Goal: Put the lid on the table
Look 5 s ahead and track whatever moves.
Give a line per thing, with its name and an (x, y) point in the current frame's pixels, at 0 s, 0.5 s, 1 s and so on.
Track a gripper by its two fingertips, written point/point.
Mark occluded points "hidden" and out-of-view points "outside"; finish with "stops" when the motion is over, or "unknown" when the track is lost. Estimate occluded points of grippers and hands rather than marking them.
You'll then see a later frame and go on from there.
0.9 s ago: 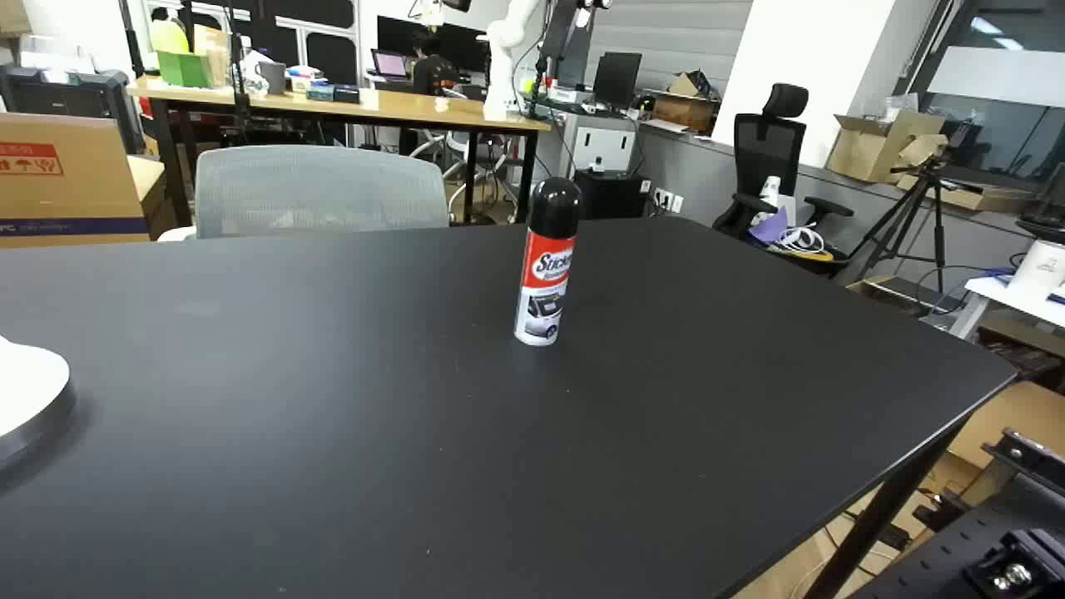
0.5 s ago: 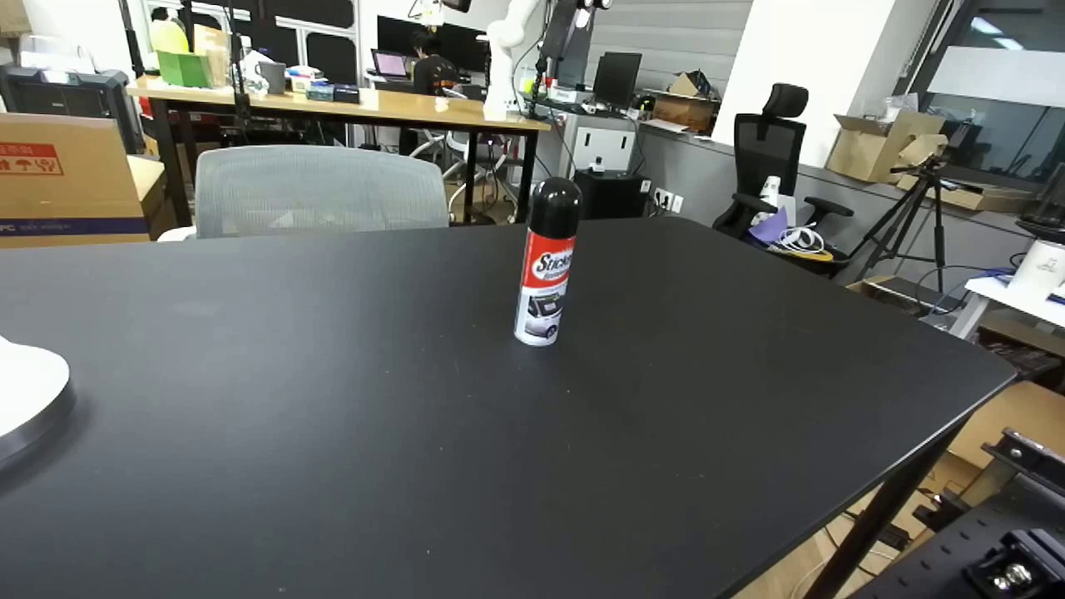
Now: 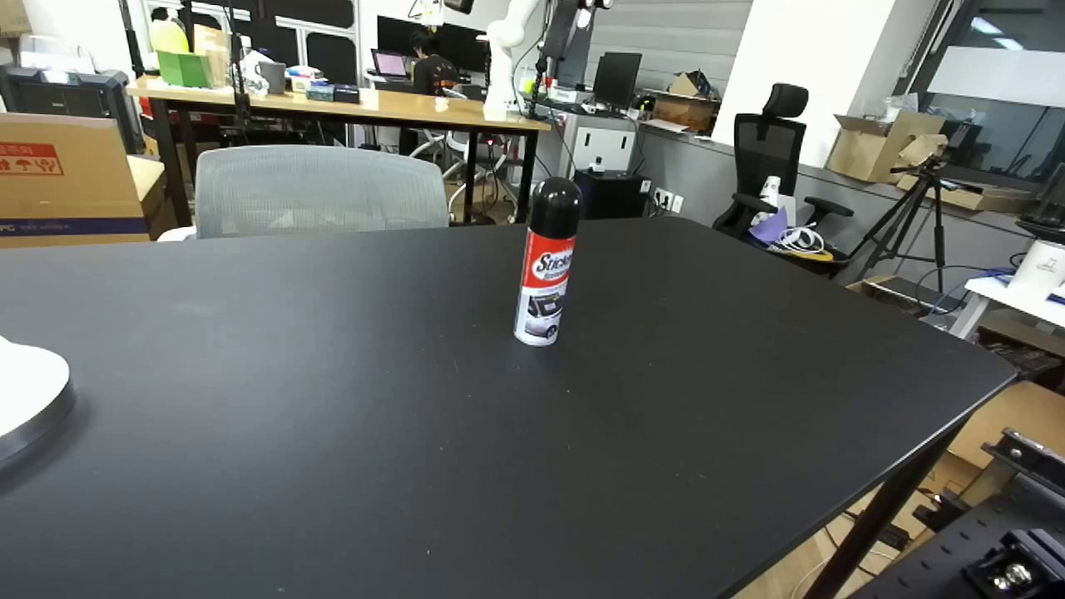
black plastic lid: (554, 206) (554, 206) (554, 206) (555, 206) (556, 205) (544, 201) (521, 183) (506, 149) (497, 147) (507, 231) (518, 309)
gripper: (549, 54)/(462, 12) (627, 59)/(564, 66) (638, 96)/(583, 114) (603, 156)/(551, 176) (585, 179)/(537, 198) (556, 188)/(525, 199) (525, 165)/(491, 175) (516, 110)/(480, 119) (501, 120)/(463, 131) (510, 210)/(470, 225) (535, 288)/(494, 302)

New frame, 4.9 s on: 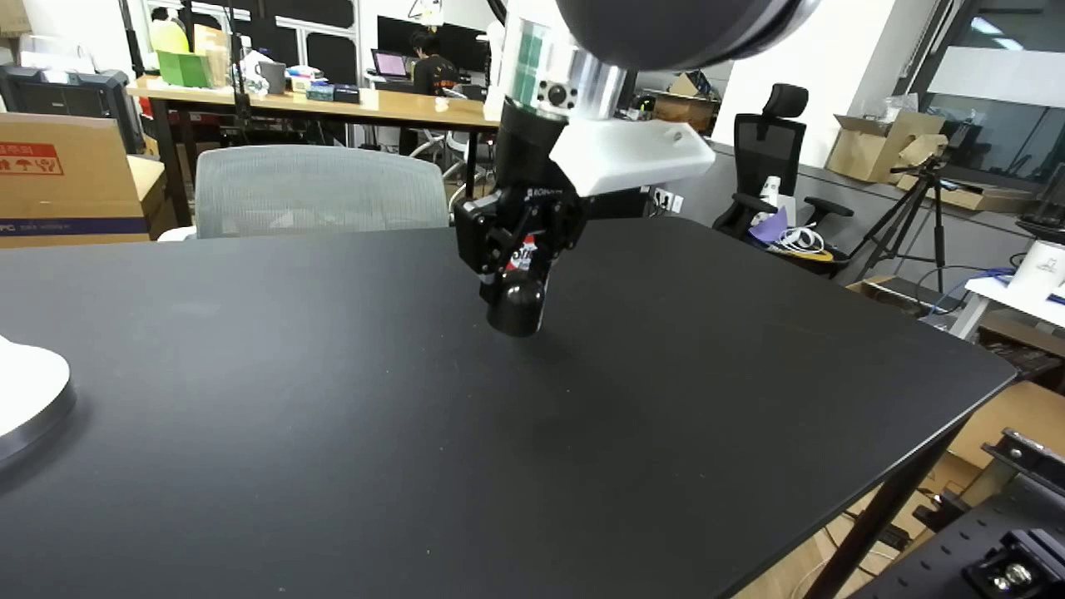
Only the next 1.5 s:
black plastic lid: (516, 304) (533, 341) (538, 359) (536, 359)
gripper: (531, 283)/(490, 297) (558, 321)/(518, 333) (564, 342)/(505, 360) (560, 316)/(488, 335)

